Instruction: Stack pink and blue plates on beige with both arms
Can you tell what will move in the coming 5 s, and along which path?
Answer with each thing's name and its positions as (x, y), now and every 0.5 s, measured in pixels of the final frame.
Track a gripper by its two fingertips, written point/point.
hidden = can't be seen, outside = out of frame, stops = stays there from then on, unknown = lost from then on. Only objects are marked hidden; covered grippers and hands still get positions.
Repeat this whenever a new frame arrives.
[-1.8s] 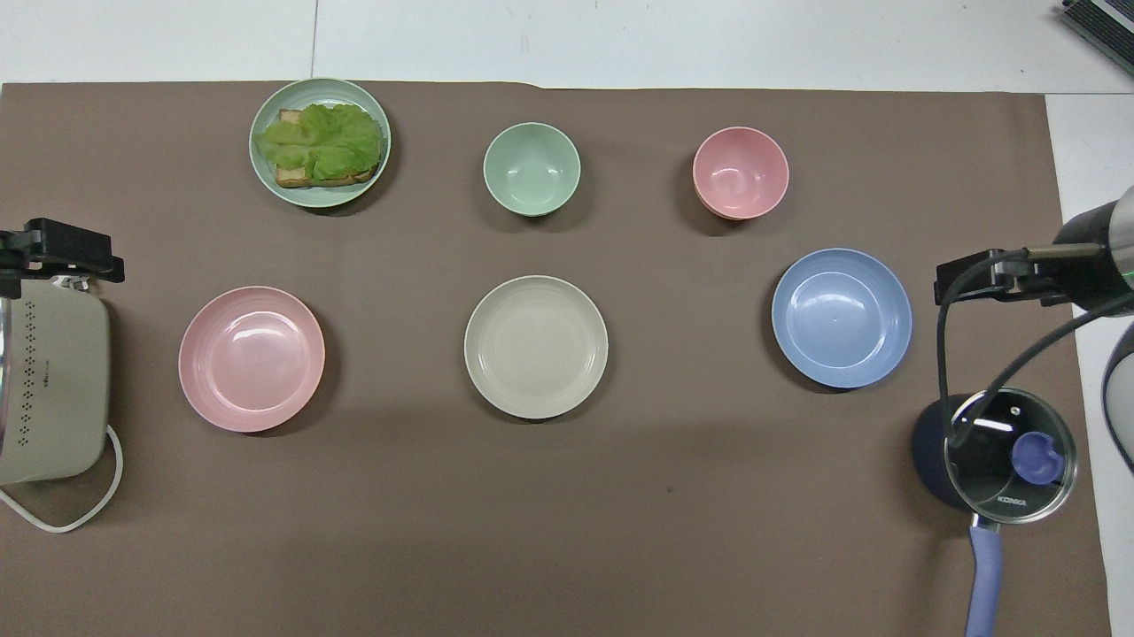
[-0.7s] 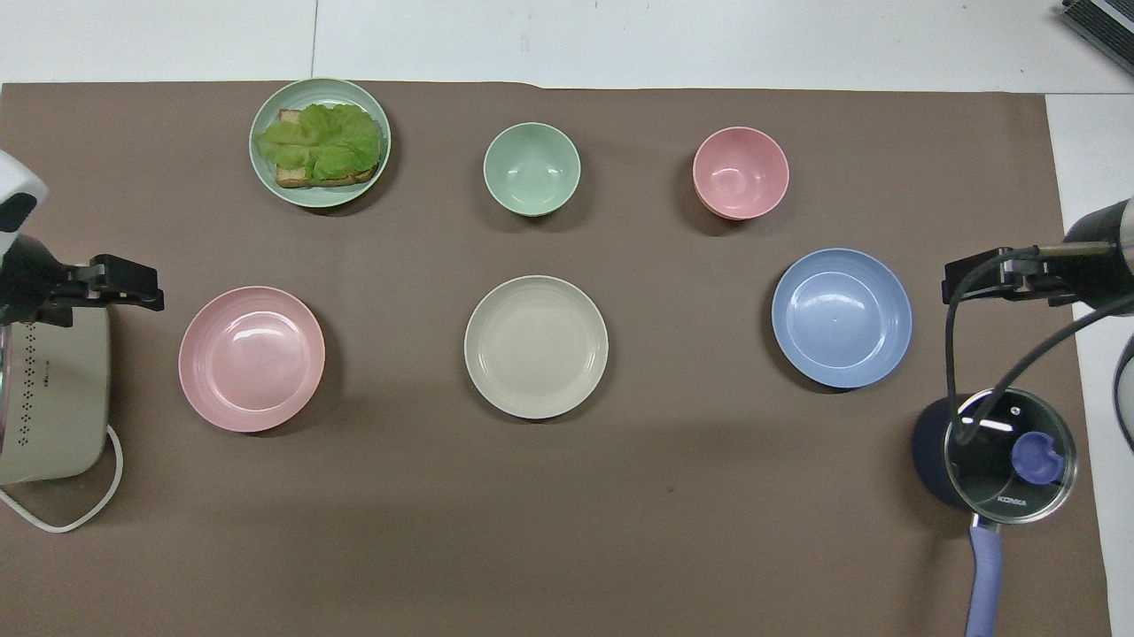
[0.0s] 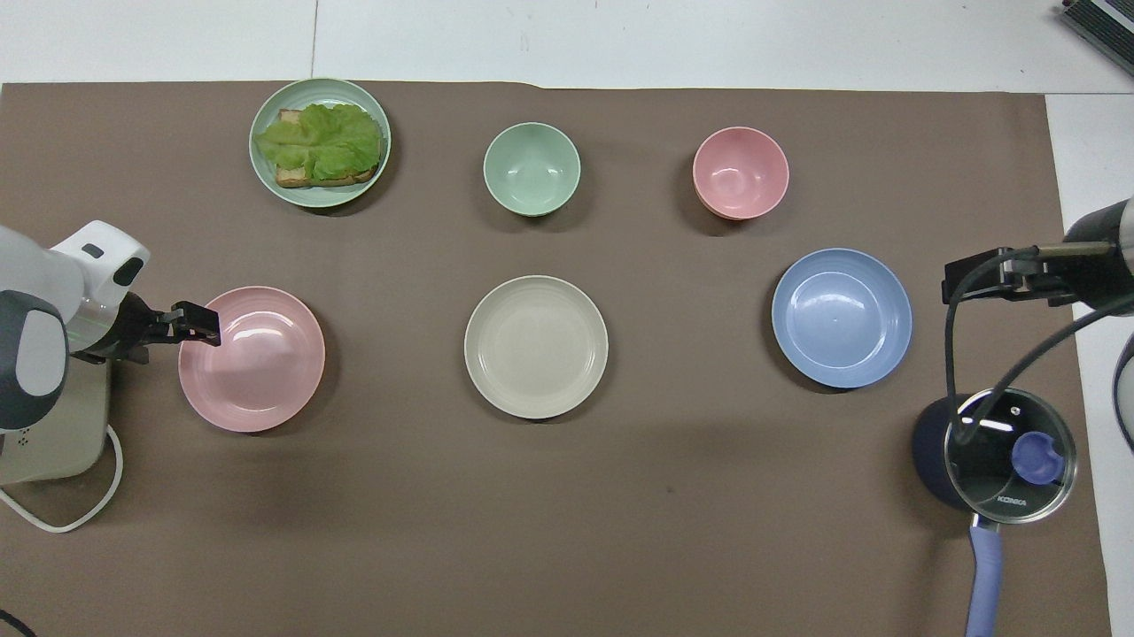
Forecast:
pink plate: (252, 357) (252, 357) (254, 357) (262, 364) (269, 353) (353, 344) (471, 346) (533, 347) stops
robot's left gripper: (213, 338)/(146, 355) (230, 382)/(166, 400) (224, 392)/(179, 405) (194, 388)/(191, 389) (181, 369)/(177, 370) (287, 364)/(283, 365) (400, 366)/(396, 368) (467, 366)/(463, 367) (472, 346)/(426, 362) (345, 292)/(278, 305) (197, 271)/(118, 275)
robot's right gripper: (1053, 298)/(952, 296) (1060, 299)/(959, 296) (1059, 300)/(958, 296) (1059, 300)/(958, 297) (1059, 300)/(959, 297) (1059, 300)/(959, 297) (1065, 300)/(964, 297) (1067, 301)/(967, 297) (1067, 301)/(967, 297) (1050, 284)/(960, 284) (985, 286)/(916, 289)

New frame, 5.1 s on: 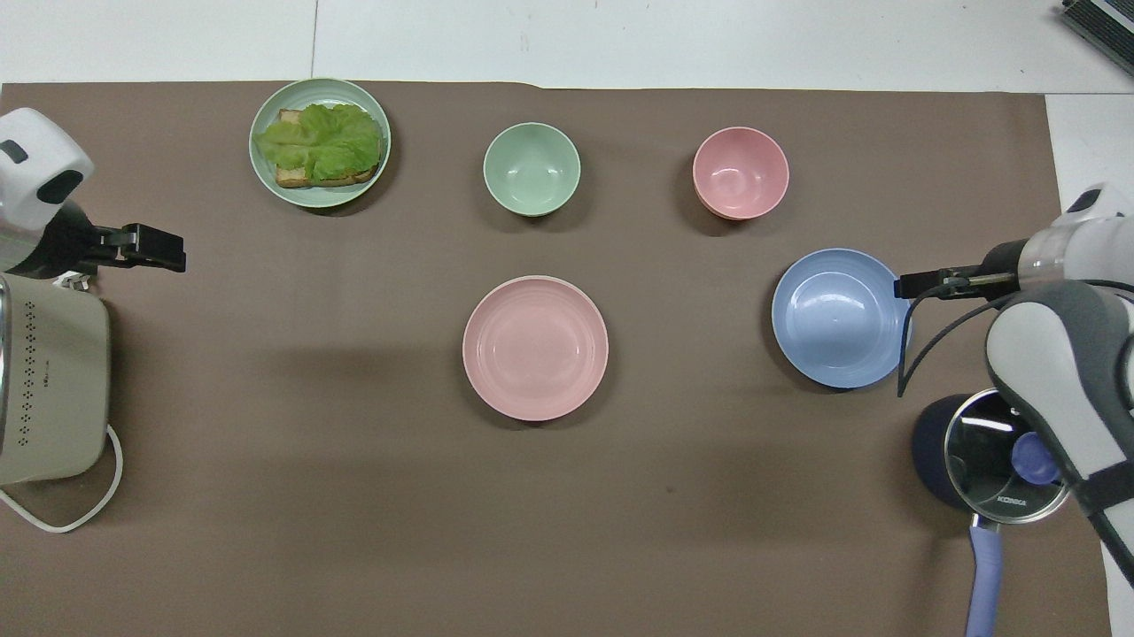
blue plate: (842, 317) (842, 317) (841, 318) (838, 321) (807, 323) (697, 325) (582, 333) (546, 339) (537, 339) stops
robot's left gripper: (177, 261)/(93, 264) (120, 250)/(20, 252) (101, 262)/outside stops
robot's right gripper: (968, 289)/(903, 292) (951, 314)/(894, 320) (925, 320)/(895, 323) (909, 319)/(906, 319) (888, 318)/(885, 318) (769, 313)/(765, 313) (651, 341)/(647, 340) (619, 336)/(615, 336) (615, 339)/(612, 339) (634, 339)/(594, 337) (674, 325)/(610, 317)

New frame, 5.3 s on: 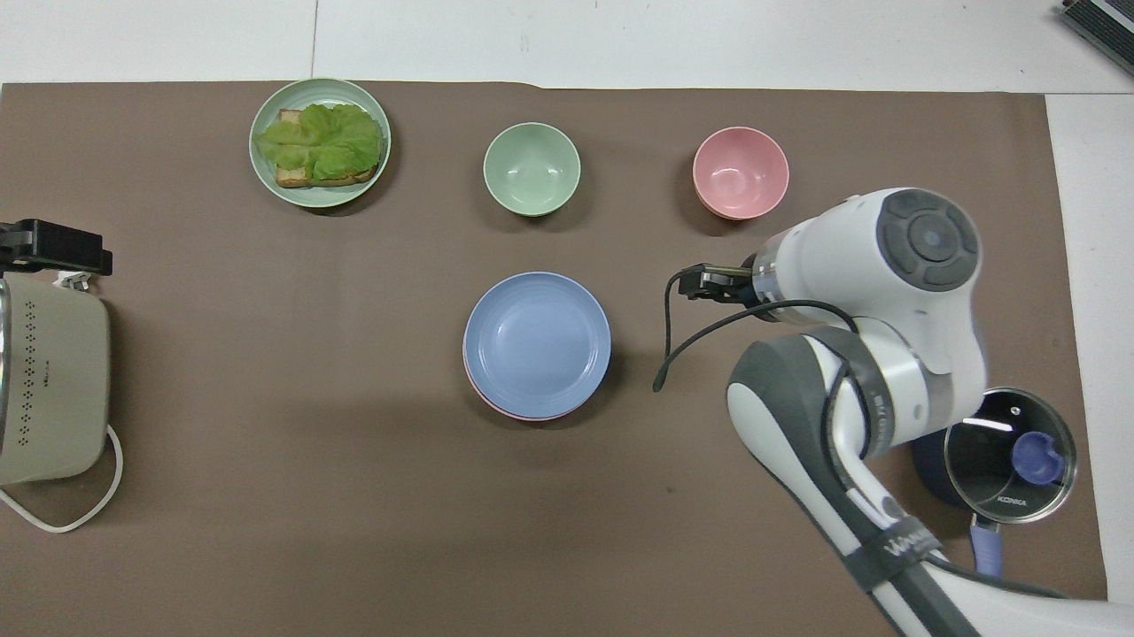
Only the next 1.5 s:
robot's right gripper: (767, 306)/(699, 294) (915, 307)/(834, 294) (1026, 310)/(927, 299) (1018, 307)/(919, 297)

